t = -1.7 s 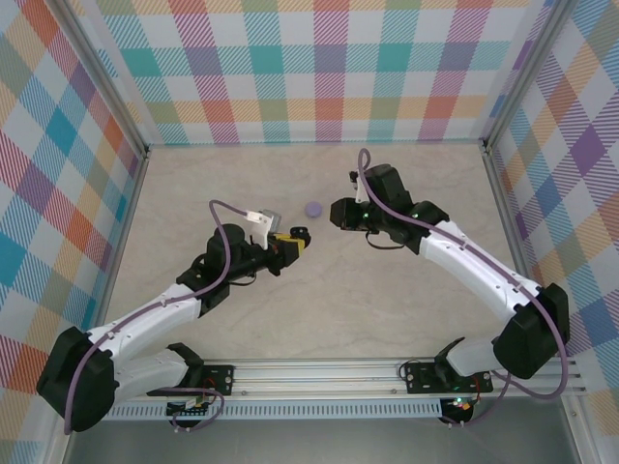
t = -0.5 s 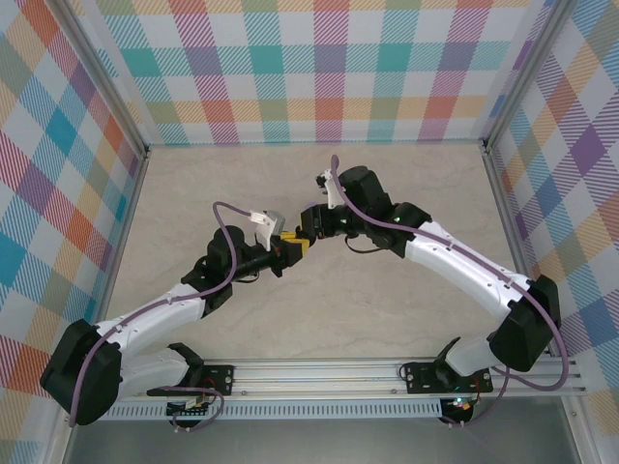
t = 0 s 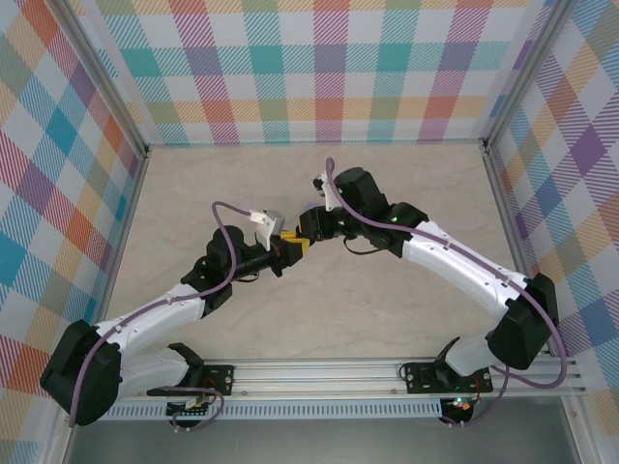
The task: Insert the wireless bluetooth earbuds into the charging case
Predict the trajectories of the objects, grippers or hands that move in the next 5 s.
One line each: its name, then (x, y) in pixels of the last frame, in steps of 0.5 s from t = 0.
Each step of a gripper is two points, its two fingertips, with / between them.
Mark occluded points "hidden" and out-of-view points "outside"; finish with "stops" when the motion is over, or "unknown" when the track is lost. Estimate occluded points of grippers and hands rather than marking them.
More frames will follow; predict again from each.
black round charging case: (306, 236) (305, 235) (304, 235) (303, 235) (303, 235) hidden hidden hidden (316, 230) (319, 234) (318, 229)
robot's left gripper: (303, 237)/(306, 240) (303, 236)/(306, 239) (302, 235)/(306, 239) (301, 234)/(305, 238) (301, 234)/(305, 238) (302, 235)/(306, 238) (302, 234)/(305, 238) (307, 233)/(310, 237) (313, 232)/(315, 237) (316, 234)/(318, 238) (313, 226)/(317, 228)
robot's right gripper: (304, 216)/(310, 215) (304, 217)/(310, 215) (304, 217)/(310, 215) (302, 219)/(308, 217) (301, 220)/(308, 218) (299, 221)/(309, 218) (312, 211)/(326, 207) (340, 211)/(346, 210) (326, 216)/(329, 214) (326, 215)/(330, 214) (341, 213)/(345, 212)

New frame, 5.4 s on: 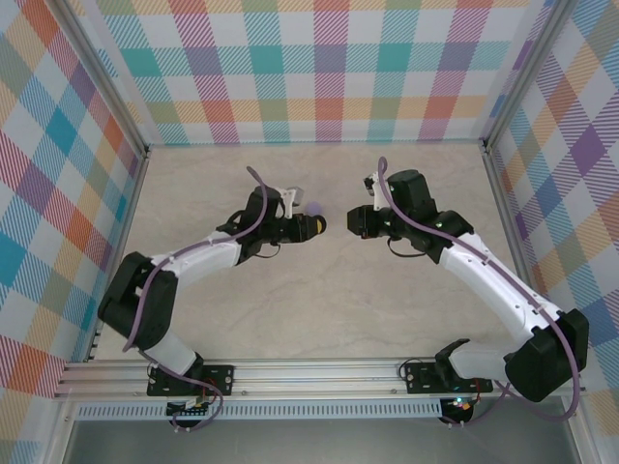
robot's left gripper: (314, 225)/(318, 226) (313, 233)/(317, 232) (311, 233)/(315, 232) (304, 234)/(321, 231) (277, 224)/(301, 224) (230, 220)/(263, 223) (213, 225)/(247, 231) (205, 226)/(238, 231) (205, 225)/(238, 229) (205, 228)/(237, 231) (201, 228)/(233, 230)
robot's right gripper: (351, 214)/(357, 213) (354, 214)/(361, 213) (355, 215)/(361, 214) (355, 214)/(363, 213) (386, 216)/(399, 216) (421, 227)/(438, 228) (424, 228)/(446, 230) (418, 225)/(440, 225) (419, 218)/(442, 218) (412, 222)/(444, 222) (412, 222)/(445, 222)

